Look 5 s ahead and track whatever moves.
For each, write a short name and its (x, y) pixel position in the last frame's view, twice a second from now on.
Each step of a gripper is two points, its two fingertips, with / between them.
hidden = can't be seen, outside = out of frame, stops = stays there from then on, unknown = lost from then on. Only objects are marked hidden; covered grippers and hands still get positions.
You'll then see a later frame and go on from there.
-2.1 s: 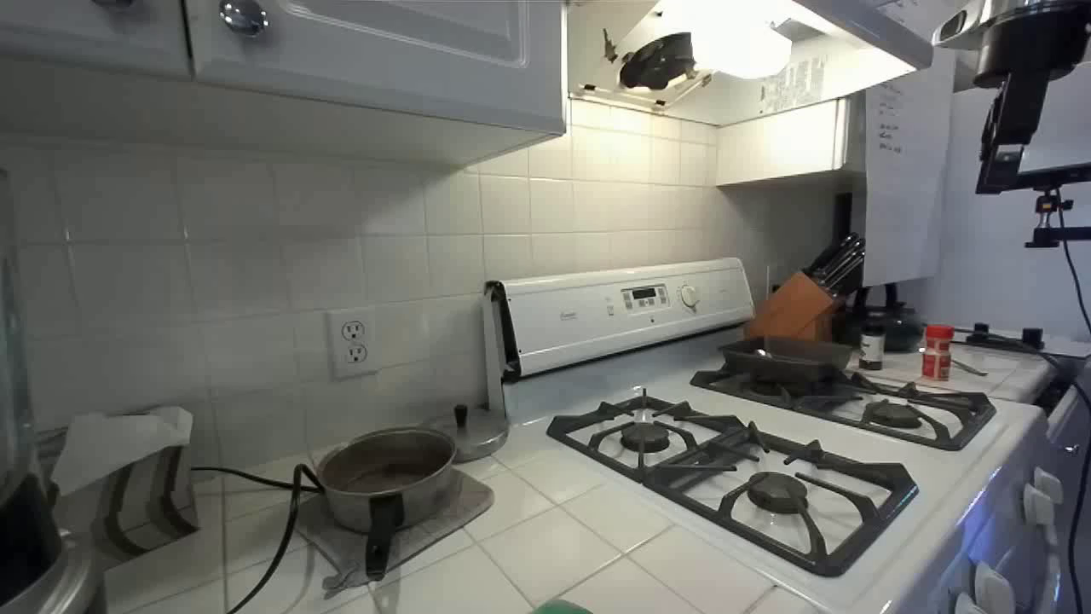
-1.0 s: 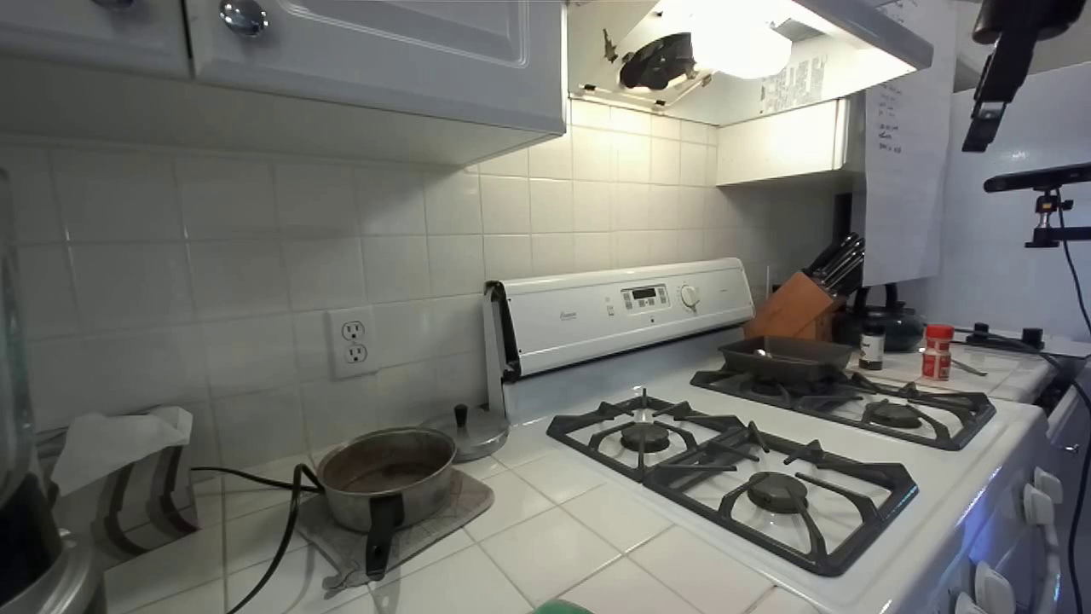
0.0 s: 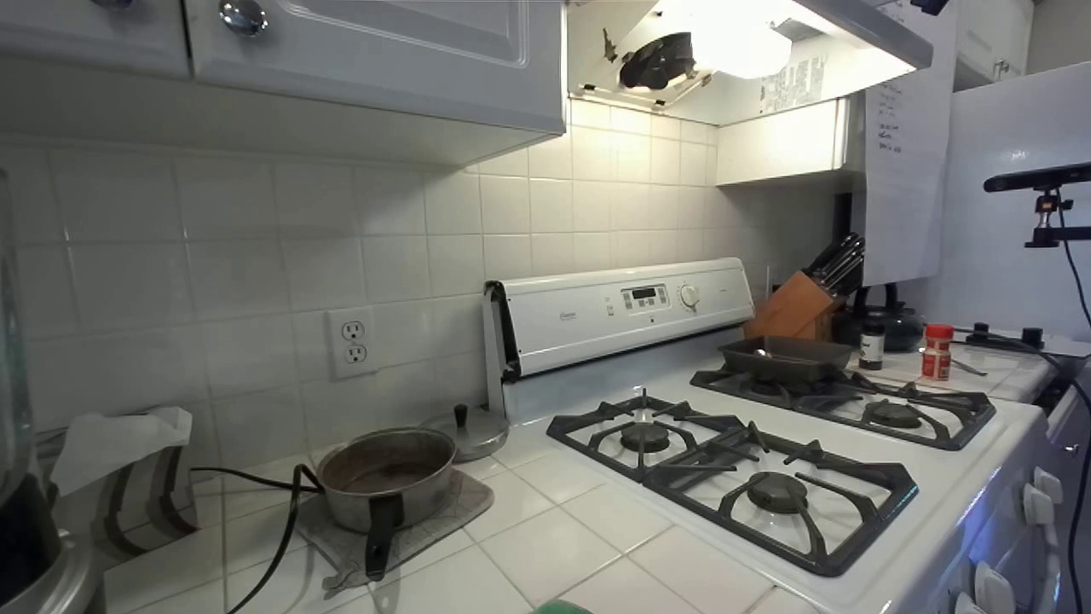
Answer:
gripper: (928, 15)/(916, 9) (906, 7)/(895, 3) (906, 5)/(895, 1) (906, 5)/(895, 1) (907, 0)/outside outside outside outside outside outside outside

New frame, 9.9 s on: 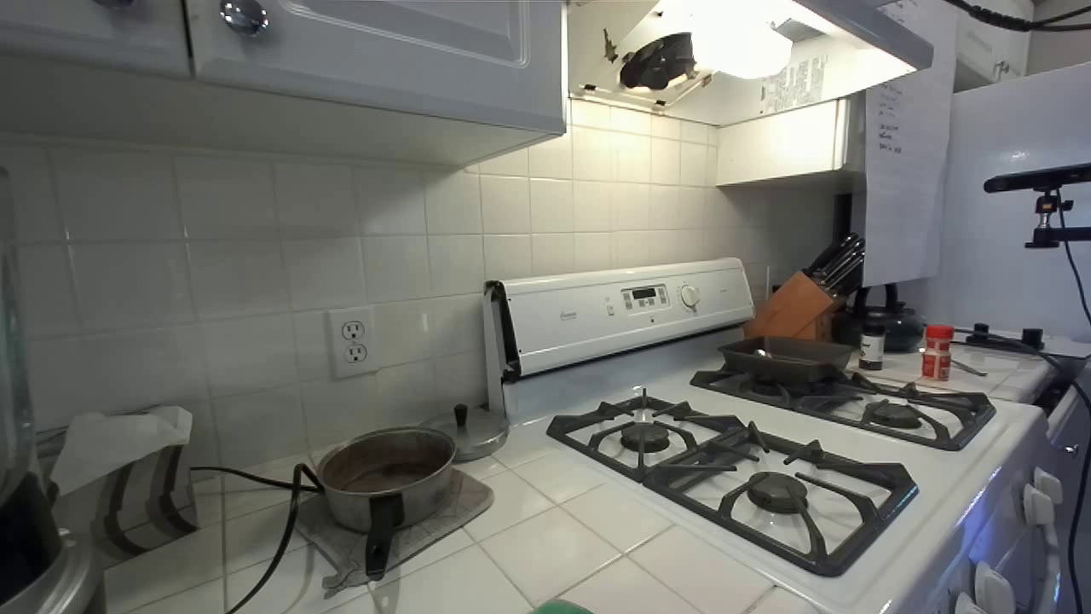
gripper: outside outside outside outside outside outside outside outside outside outside (872, 9)/outside

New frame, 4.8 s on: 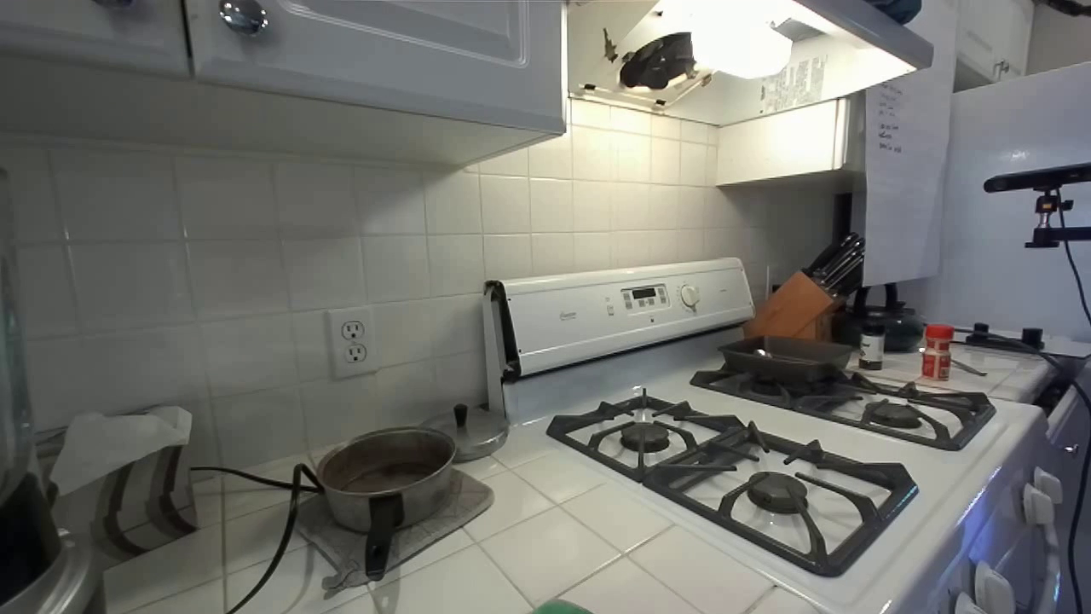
blue cloth towel: (897, 7) (898, 8) (905, 11) (910, 25) (913, 46) (915, 67) (923, 85) (927, 101) (923, 117) (921, 135) (914, 145)
gripper: outside (872, 14)/(857, 5) (893, 3)/(890, 1) outside outside (920, 25)/(919, 23) (921, 48)/(920, 46) (921, 63)/(920, 61) (919, 76)/(918, 75) (916, 97)/(915, 96) (906, 115)/(905, 114)

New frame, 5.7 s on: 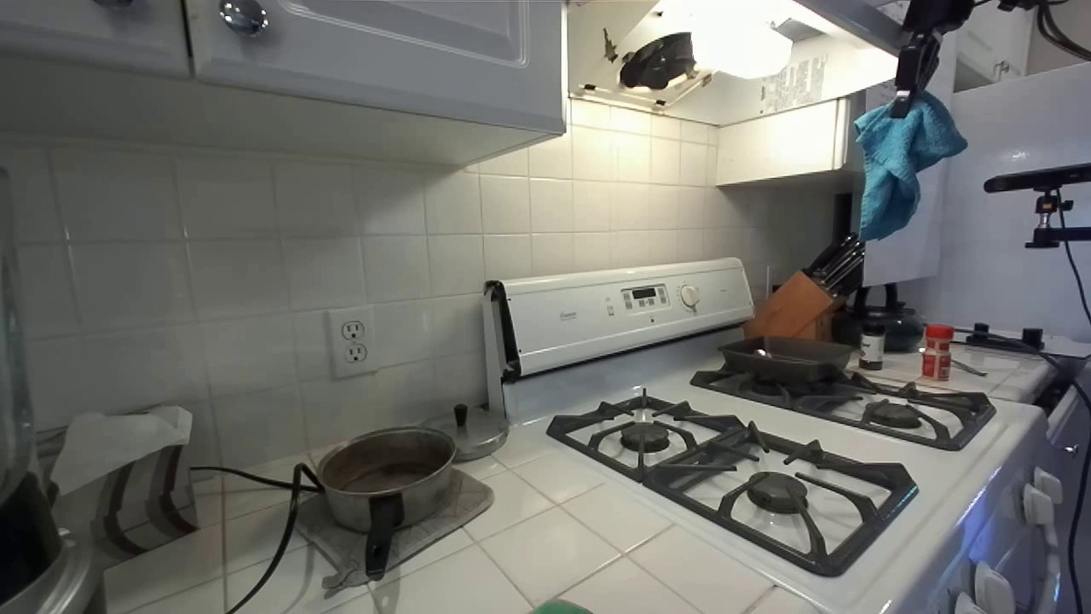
blue cloth towel: (902, 157) (926, 140) (935, 131) (936, 130) (934, 134) (939, 138) (941, 149) (944, 163) (945, 182) (938, 201) (931, 223)
gripper: (900, 119)/(898, 119) (919, 100)/(918, 100) (934, 86)/(933, 86) (934, 86)/(932, 86) (927, 92)/(926, 92) (927, 94)/(927, 94) (926, 108)/(925, 107) (928, 118)/(928, 117) (930, 137)/(930, 137) (918, 159)/(917, 158) (922, 178)/(922, 178)

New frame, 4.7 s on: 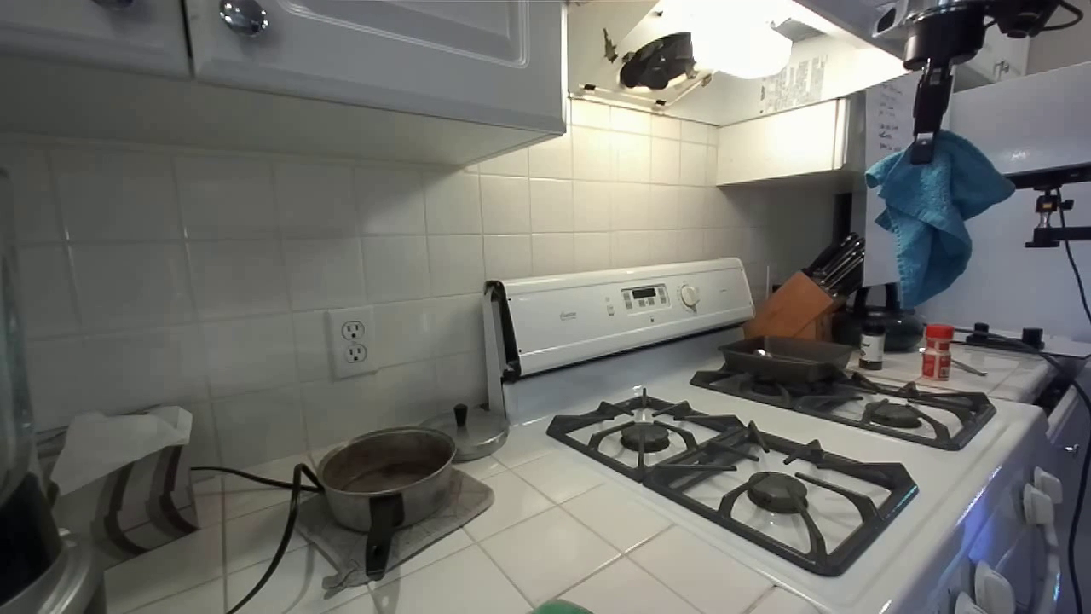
blue cloth towel: (934, 210) (928, 234) (915, 258) (907, 285) (893, 310) (879, 326) (876, 329) (876, 329) (840, 331) (796, 333) (757, 334)
gripper: (920, 165)/(920, 164) (916, 189)/(916, 189) (904, 213)/(904, 213) (895, 240)/(896, 241) (880, 270)/(882, 271) (864, 287)/(866, 288) (862, 289)/(864, 290) (862, 289)/(864, 290) (850, 286)/(852, 287) (807, 280)/(810, 281) (744, 300)/(746, 301)

